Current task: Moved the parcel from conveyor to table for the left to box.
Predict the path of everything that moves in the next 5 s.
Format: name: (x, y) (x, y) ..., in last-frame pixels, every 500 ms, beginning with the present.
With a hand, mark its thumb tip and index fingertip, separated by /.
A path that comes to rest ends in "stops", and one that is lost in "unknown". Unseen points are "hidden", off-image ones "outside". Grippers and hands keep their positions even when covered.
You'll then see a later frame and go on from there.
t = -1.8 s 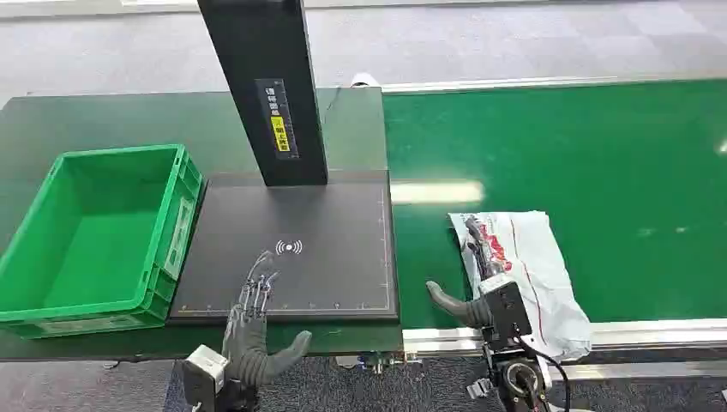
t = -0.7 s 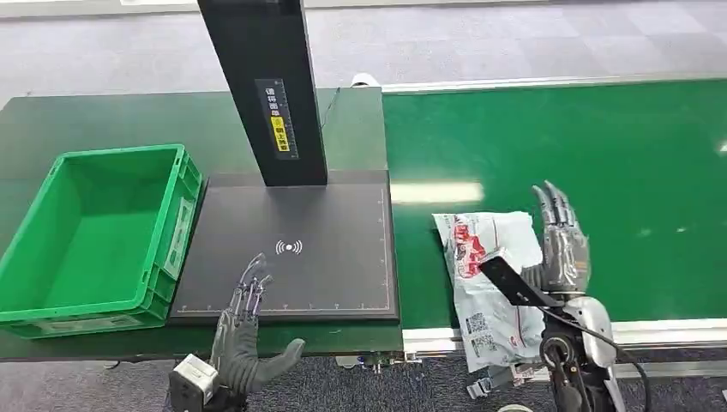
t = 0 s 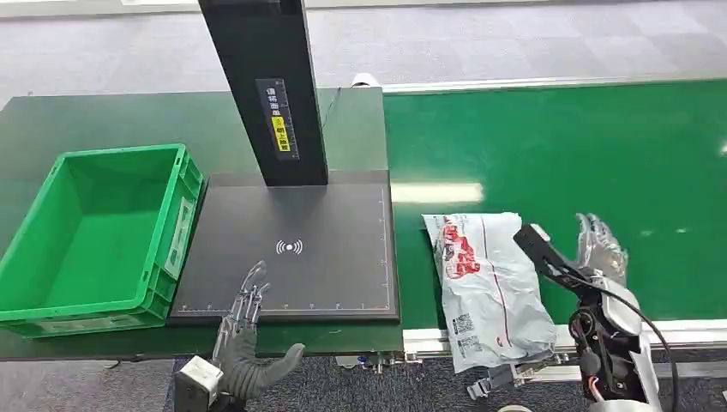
white parcel bag with red print: (487, 289) (476, 291) (467, 292) (459, 292) (451, 292) (444, 293) (440, 293) (435, 294) (433, 295) (432, 296) (454, 292)
left robot hand: (301, 347)/(264, 263) (310, 343)/(274, 262) (314, 345)/(278, 264) (304, 346)/(267, 266) (295, 346)/(256, 269) (289, 346)/(249, 270) (300, 342)/(262, 265) (309, 339)/(273, 262) (310, 341)/(275, 264) (308, 345)/(273, 268) (300, 349)/(264, 272)
right robot hand: (557, 257)/(579, 215) (510, 289)/(521, 258) (503, 288)/(511, 271) (517, 255)/(521, 240) (530, 222)/(531, 210) (528, 203)/(528, 192) (467, 238)/(468, 223) (419, 264)/(423, 247) (418, 264)/(423, 252) (417, 261)/(420, 251) (448, 223)/(446, 205)

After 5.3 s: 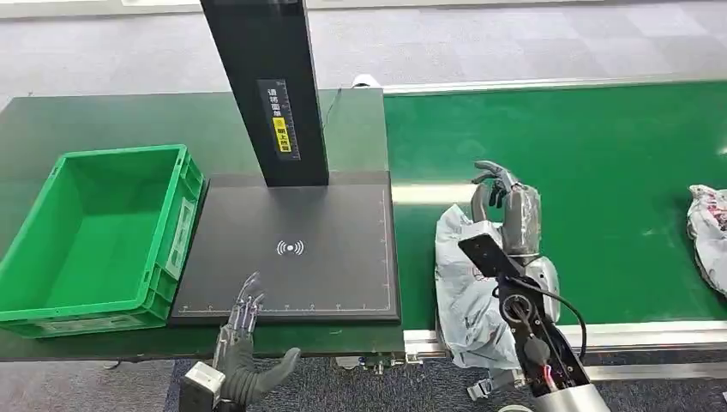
white parcel bag with red print: (477, 288) (469, 289) (466, 291) (467, 295) (467, 295) (463, 293) (462, 279) (459, 236) (456, 236) (402, 252) (349, 267)
white parcel bag with red print: (712, 240) (709, 244) (706, 248) (703, 252) (700, 255) (697, 257) (693, 259) (688, 261) (683, 262) (677, 263) (671, 264)
left robot hand: (295, 351)/(257, 273) (283, 341)/(239, 268) (276, 337)/(230, 267) (279, 337)/(234, 267) (284, 336)/(240, 267) (287, 339)/(243, 268) (280, 343)/(236, 272) (274, 341)/(227, 271) (259, 331)/(205, 264) (244, 318)/(182, 254) (228, 305)/(160, 244)
right robot hand: (480, 188)/(476, 164) (486, 195)/(485, 166) (465, 230)/(472, 200) (463, 263)/(474, 241) (467, 268)/(473, 250) (467, 266)/(471, 249) (473, 246)/(475, 227) (497, 199)/(492, 170) (492, 194)/(497, 155) (421, 207)/(420, 174) (350, 221)/(342, 194)

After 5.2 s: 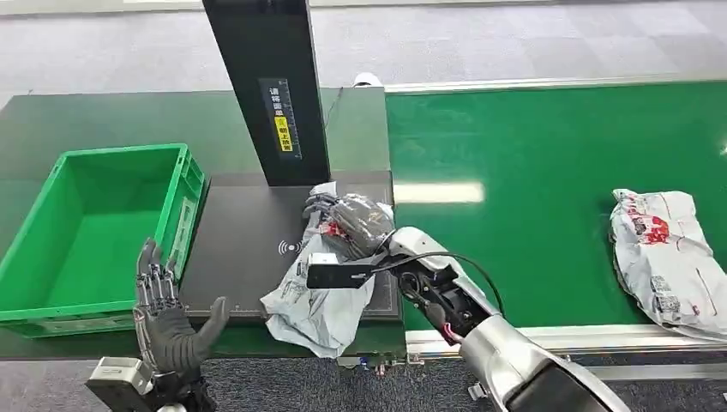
white parcel bag with red print: (327, 273) (332, 274) (341, 273) (354, 276) (384, 288) (403, 296) (404, 298) stops
white parcel bag with red print: (669, 264) (662, 264) (656, 265) (649, 265) (642, 266) (634, 266) (626, 266) (618, 266) (608, 267) (599, 267) (590, 267)
left robot hand: (222, 299)/(151, 240) (240, 298)/(177, 237) (243, 299)/(182, 237) (250, 300)/(191, 238) (259, 306)/(201, 242) (282, 311)/(228, 242) (302, 317)/(262, 245) (318, 337)/(303, 262) (324, 329)/(326, 290) (329, 322)/(336, 303) (333, 335)/(336, 285)
right robot hand: (321, 226)/(311, 201) (329, 246)/(321, 231) (339, 237)/(329, 213) (351, 237)/(352, 180) (384, 252)/(406, 170) (404, 263)/(433, 183) (406, 266)/(436, 185) (405, 265)/(434, 183) (403, 265)/(432, 182) (404, 264)/(433, 183) (408, 267)/(438, 186)

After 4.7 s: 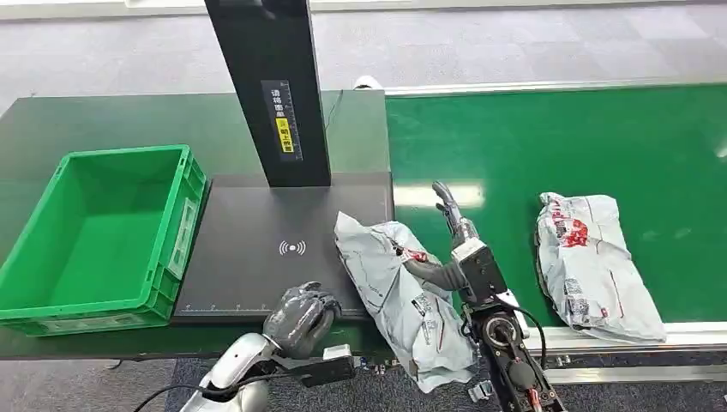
white parcel bag with red print: (406, 299) (409, 303) (411, 303) (417, 300) (449, 285) (452, 285) (402, 283) (337, 269) (352, 261) (367, 253) (372, 253)
white parcel bag with red print: (595, 267) (587, 267) (579, 267) (570, 268) (563, 269) (555, 269) (545, 269) (536, 269) (528, 269) (520, 269) (512, 269)
large white parcel bag with black SF letters: hidden hidden hidden hidden hidden hidden hidden (725, 173) (722, 179) (720, 184) (718, 191)
left robot hand: (332, 321)/(338, 304) (334, 345)/(335, 272) (293, 301)/(246, 232) (294, 299)/(239, 221) (335, 331)/(303, 237) (327, 319)/(276, 229) (288, 287)/(200, 210) (252, 262)/(137, 195) (298, 297)/(231, 223) (343, 333)/(325, 251) (335, 316)/(311, 238)
right robot hand: (406, 264)/(435, 184) (409, 269)/(440, 187) (413, 268)/(444, 186) (422, 259)/(460, 179) (450, 241)/(501, 168) (451, 239)/(501, 164) (394, 238)/(421, 159) (315, 231)/(311, 148) (335, 228)/(343, 146) (355, 225)/(375, 144) (360, 226)/(384, 148)

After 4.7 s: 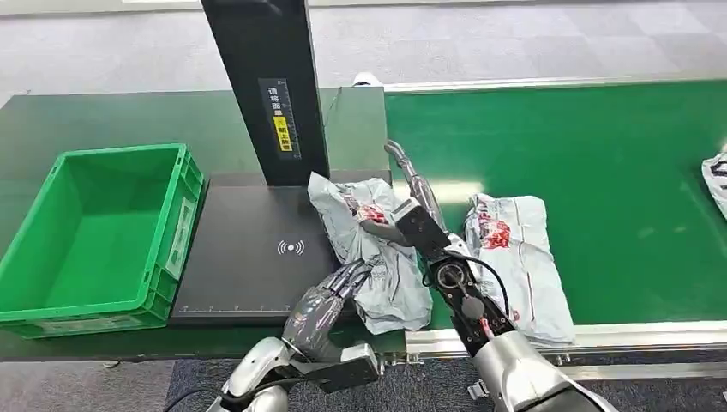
white parcel bag with red print: (373, 250) (372, 254) (371, 257) (371, 257) (371, 257) (371, 258) (370, 259) (365, 259) (359, 260) (356, 264) (312, 286)
white parcel bag with red print: (517, 269) (509, 269) (500, 270) (492, 270) (483, 270) (474, 270) (465, 270) (456, 270) (449, 270) stops
large white parcel bag with black SF letters: (719, 187) (717, 194) (714, 200) (712, 206) (710, 212) (708, 218) (706, 224) (703, 227) (699, 230) (696, 231) (692, 231)
left robot hand: (361, 347)/(362, 262) (318, 295)/(277, 222) (282, 253)/(207, 189) (316, 274)/(259, 200) (360, 300)/(328, 215) (385, 329)/(377, 244) (382, 337)/(384, 262) (370, 332)/(372, 282) (360, 322)/(360, 295) (353, 319)/(356, 290) (296, 294)/(295, 259)
right robot hand: (363, 224)/(387, 143) (358, 228)/(381, 151) (354, 231)/(376, 157) (359, 222)/(385, 147) (366, 212)/(396, 135) (369, 210)/(402, 135) (372, 211)/(406, 137) (377, 213)/(413, 139) (383, 214)/(420, 137) stops

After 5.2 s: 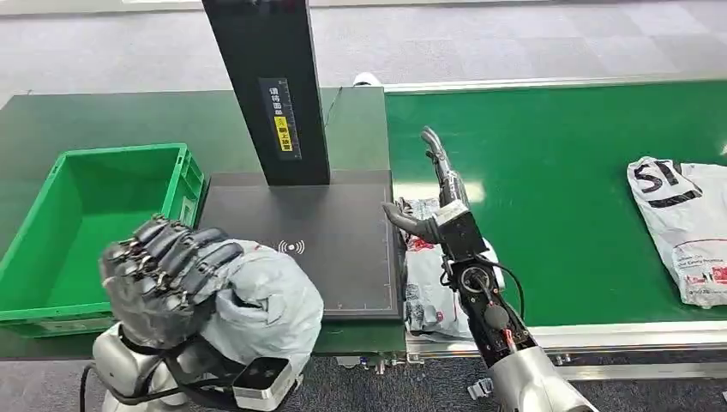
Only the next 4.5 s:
white parcel bag with red print: (248, 305) (216, 264) (184, 239) (140, 222) (111, 213) (125, 223) (124, 229) (121, 234) stops
large white parcel bag with black SF letters: (691, 232) (687, 232) (683, 233) (678, 233) (674, 233) (669, 234) (663, 234) (658, 234) (652, 235) (645, 235)
left robot hand: (233, 281)/(225, 237) (176, 262)/(173, 215) (148, 225)/(136, 182) (98, 207)/(81, 163) (65, 198)/(43, 154) (100, 202)/(82, 163) (94, 209)/(60, 154) (56, 226)/(12, 181) (111, 221)/(68, 175) (190, 210)/(151, 160)
right robot hand: (385, 205)/(425, 130) (390, 206)/(429, 131) (394, 214)/(433, 140) (393, 216)/(431, 141) (392, 217)/(427, 142) (388, 219)/(423, 143) stops

